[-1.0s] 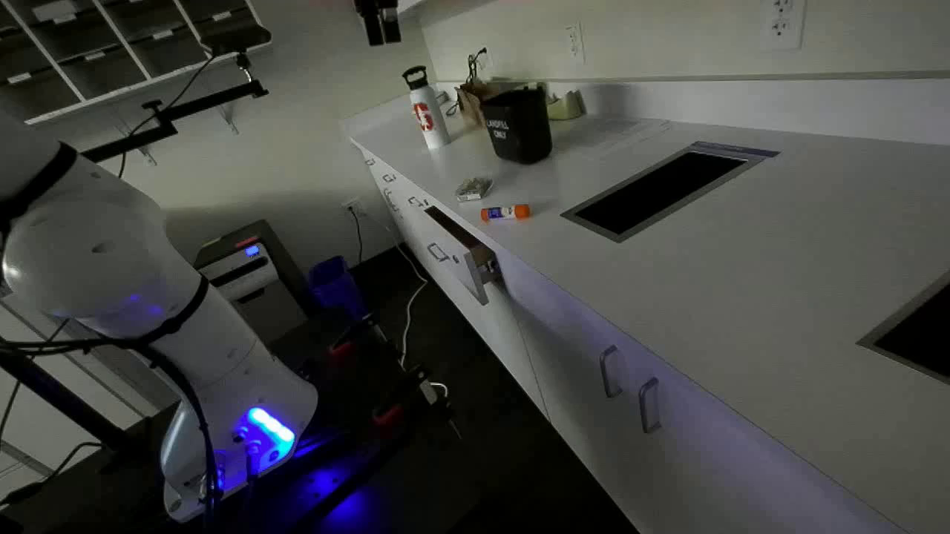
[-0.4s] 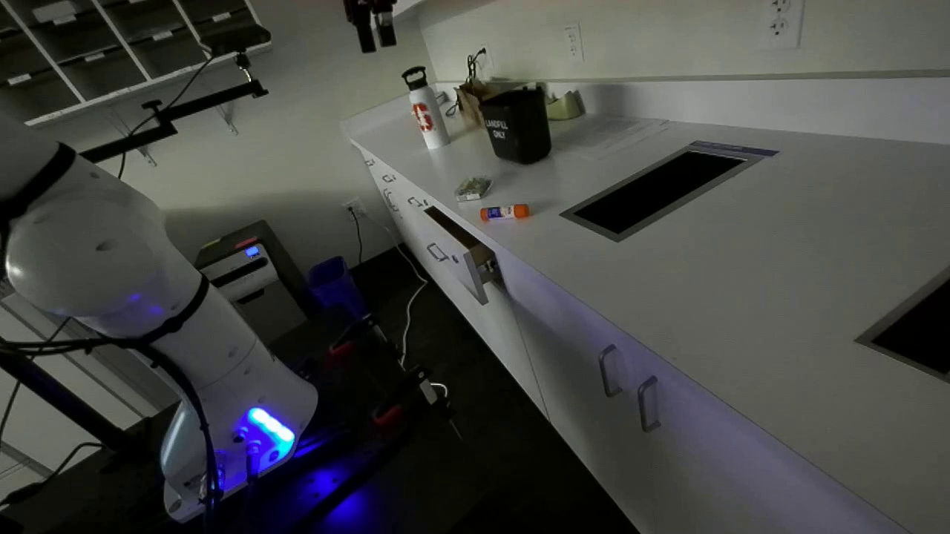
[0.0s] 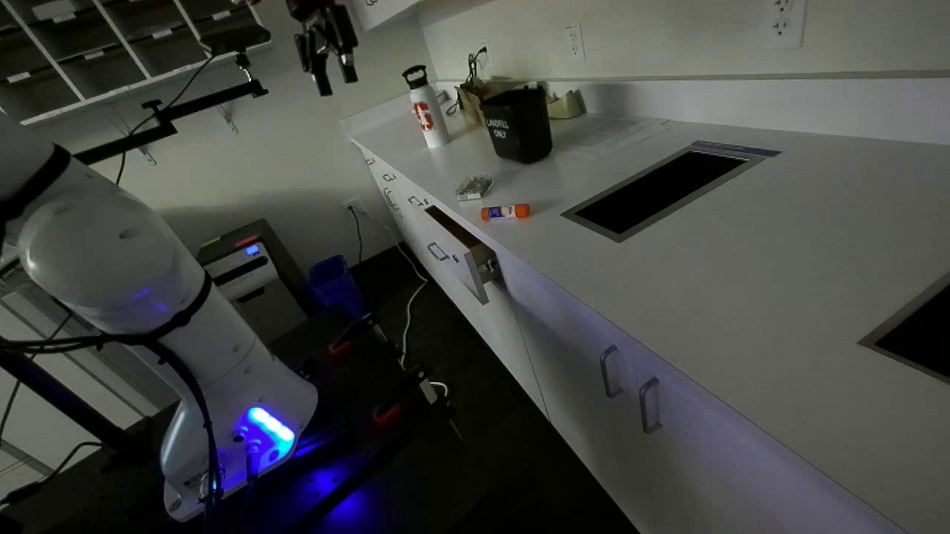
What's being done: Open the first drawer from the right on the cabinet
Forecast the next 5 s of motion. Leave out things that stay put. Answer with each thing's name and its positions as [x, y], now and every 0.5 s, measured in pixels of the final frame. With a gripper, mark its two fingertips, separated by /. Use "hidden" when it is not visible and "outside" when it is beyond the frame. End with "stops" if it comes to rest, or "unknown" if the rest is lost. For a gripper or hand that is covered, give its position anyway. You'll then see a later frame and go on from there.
gripper: [353, 84]/[329, 96] [336, 126]/[307, 141] [338, 125]/[309, 142] [335, 159]/[308, 183] [345, 199]/[323, 225] [347, 204]/[325, 230] [341, 203]/[334, 236] [357, 230]/[360, 260] [375, 250]/[382, 276] [379, 246]/[387, 272] [402, 241]/[413, 267]

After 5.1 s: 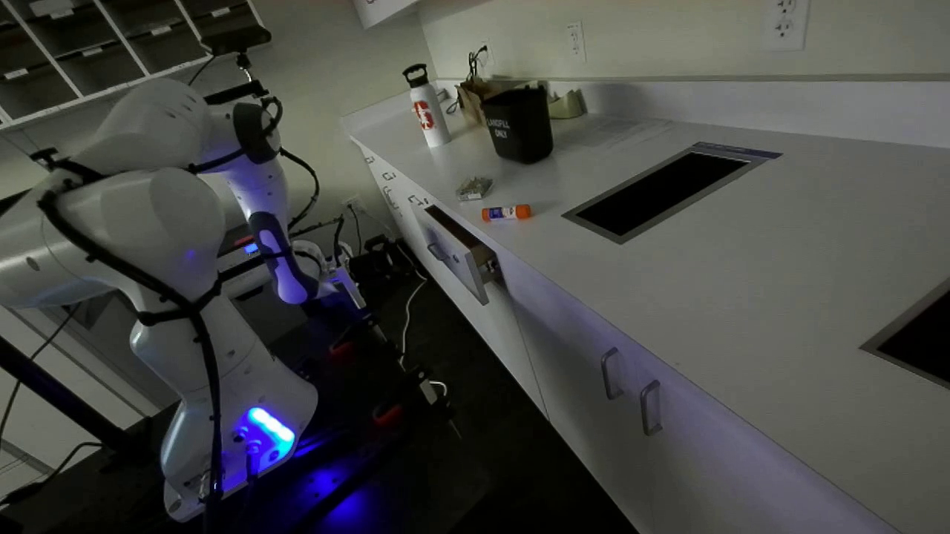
white-fronted wooden drawer: [462, 252] [462, 252] [462, 252] [459, 254] [456, 255] [442, 260] [427, 267] [414, 271] stops
gripper: [405, 242]/[415, 267] [419, 242]/[430, 266] [429, 239]/[439, 260] [436, 246]/[439, 253] [431, 249]/[432, 251] [393, 268]/[395, 271] [365, 283]/[367, 285] [353, 277]/[360, 290] [318, 258]/[326, 284] [316, 234]/[318, 260] [316, 209]/[319, 236]

